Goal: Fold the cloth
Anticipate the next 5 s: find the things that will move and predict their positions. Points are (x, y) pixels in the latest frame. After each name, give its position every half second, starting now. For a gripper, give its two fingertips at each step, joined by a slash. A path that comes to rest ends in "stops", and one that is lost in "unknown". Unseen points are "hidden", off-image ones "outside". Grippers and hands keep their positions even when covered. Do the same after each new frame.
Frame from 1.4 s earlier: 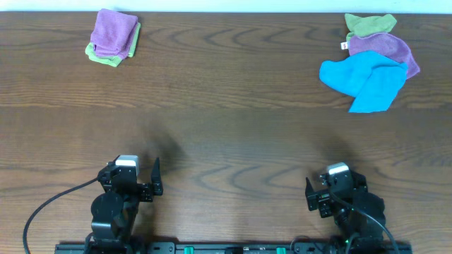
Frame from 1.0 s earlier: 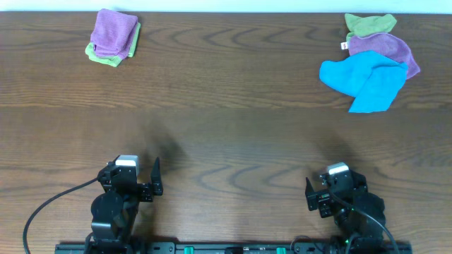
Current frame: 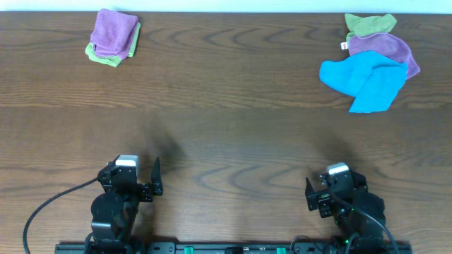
blue cloth: (366, 80) (366, 80) (366, 80) (366, 80) (366, 80) (366, 80) (365, 75) (363, 67) (343, 60) (244, 59) (246, 130)
right gripper: (307, 177)/(344, 169) (327, 159)/(361, 161) (347, 141)/(379, 153) (368, 126)/(398, 143) (371, 109)/(396, 124) (374, 91)/(395, 104) (377, 73)/(392, 82) (380, 55)/(387, 60) (364, 38)/(367, 40) (278, 30)/(280, 31) (292, 65)/(316, 65)

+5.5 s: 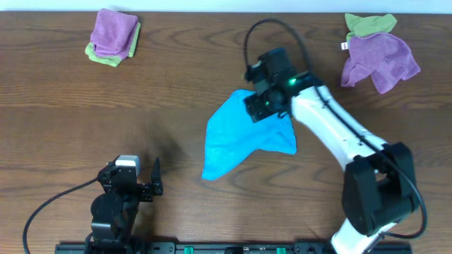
blue cloth: (246, 130) (246, 130) (246, 130) (249, 128) (251, 127) (251, 127) (251, 127) (250, 126) (245, 120) (234, 102) (232, 98)
right gripper: (249, 104)/(267, 98) (254, 117)/(268, 110) (260, 115)/(264, 112) (282, 106)/(286, 105) (304, 105)/(308, 104) (281, 86)/(295, 83) (249, 91)/(264, 85) (242, 102)/(253, 97) (242, 93)/(245, 92) (229, 71)/(234, 69) (218, 60)/(231, 55)

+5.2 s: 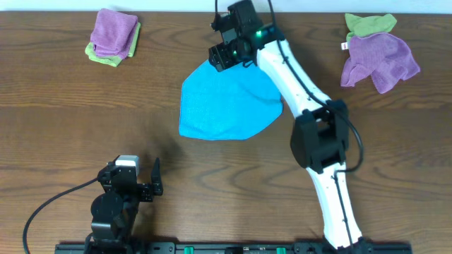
blue cloth: (231, 97) (231, 97) (231, 97) (231, 97) (231, 97) (231, 97) (267, 68) (300, 42) (232, 91) stops
right gripper: (213, 55)/(230, 49) (268, 42)/(287, 38) (276, 51)/(293, 49) (271, 59)/(286, 56) (276, 59)/(282, 58) (278, 60)/(281, 59) (300, 24)/(304, 23) (267, 30)/(270, 28) (182, 79)/(198, 68) (233, 73)/(245, 66) (237, 75)/(252, 68)

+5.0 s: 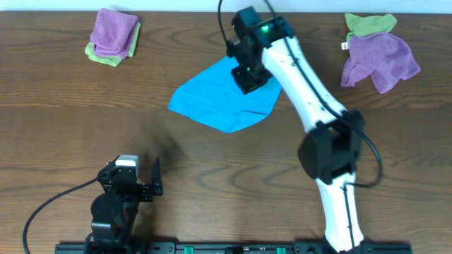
left gripper: (157, 157)/(119, 156) (157, 157)/(119, 156) (172, 162)/(135, 156) (187, 166)/(157, 154) (190, 155)/(164, 143) (211, 119)/(185, 108) (231, 83)/(206, 74) (240, 69)/(216, 61) (246, 74)/(224, 62) (251, 75)/(231, 63) (248, 73)/(234, 64)
right gripper: (237, 74)/(251, 67) (248, 93)/(268, 81) (283, 151)/(306, 137) (269, 182)/(291, 170) (264, 178)/(288, 167) (283, 165)/(308, 157) (301, 152)/(328, 147) (303, 128)/(329, 124) (307, 123)/(333, 120) (314, 126)/(339, 124) (315, 126)/(339, 124)

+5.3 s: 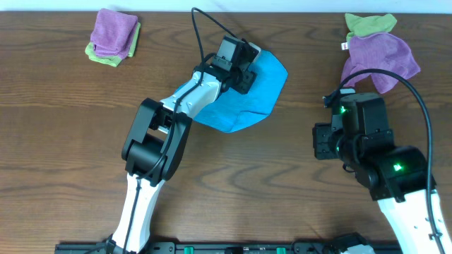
blue cloth: (232, 91) (232, 91) (232, 91) (230, 90) (227, 89) (224, 87) (223, 87) (223, 87) (223, 87) (223, 87) (226, 92)
left gripper: (246, 71)/(237, 64) (243, 69)/(239, 66) (241, 70)/(238, 67) (230, 67)/(223, 65) (213, 61)/(199, 60) (196, 56)/(174, 55) (198, 67)/(174, 65) (205, 83)/(179, 79) (206, 99)/(181, 95) (204, 98)/(180, 95) (203, 101)/(179, 98)
right gripper: (315, 126)/(339, 124) (315, 126)/(339, 124) (316, 126)/(339, 124) (314, 124)/(338, 123) (312, 121)/(337, 120) (310, 118)/(335, 117) (291, 107)/(312, 105) (266, 94)/(284, 92) (248, 101)/(263, 98) (248, 111)/(252, 110) (258, 111)/(262, 110)

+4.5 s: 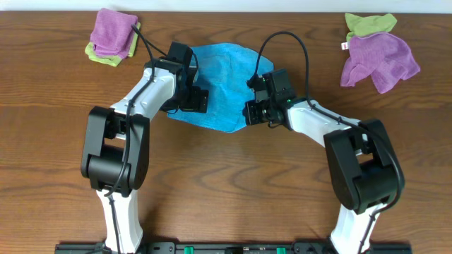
blue cloth: (223, 87) (226, 92) (226, 93) (227, 93) (227, 94) (228, 94) (228, 94) (229, 96) (231, 97) (236, 101) (239, 104)
right gripper: (248, 111)/(252, 110) (258, 111)/(262, 110) (260, 111)/(264, 110) (262, 114)/(267, 112) (263, 124)/(268, 122) (264, 125)/(268, 124) (264, 126)/(268, 125) (265, 130)/(269, 128) (266, 134)/(271, 133) (276, 135)/(280, 134) (277, 132)/(286, 130)

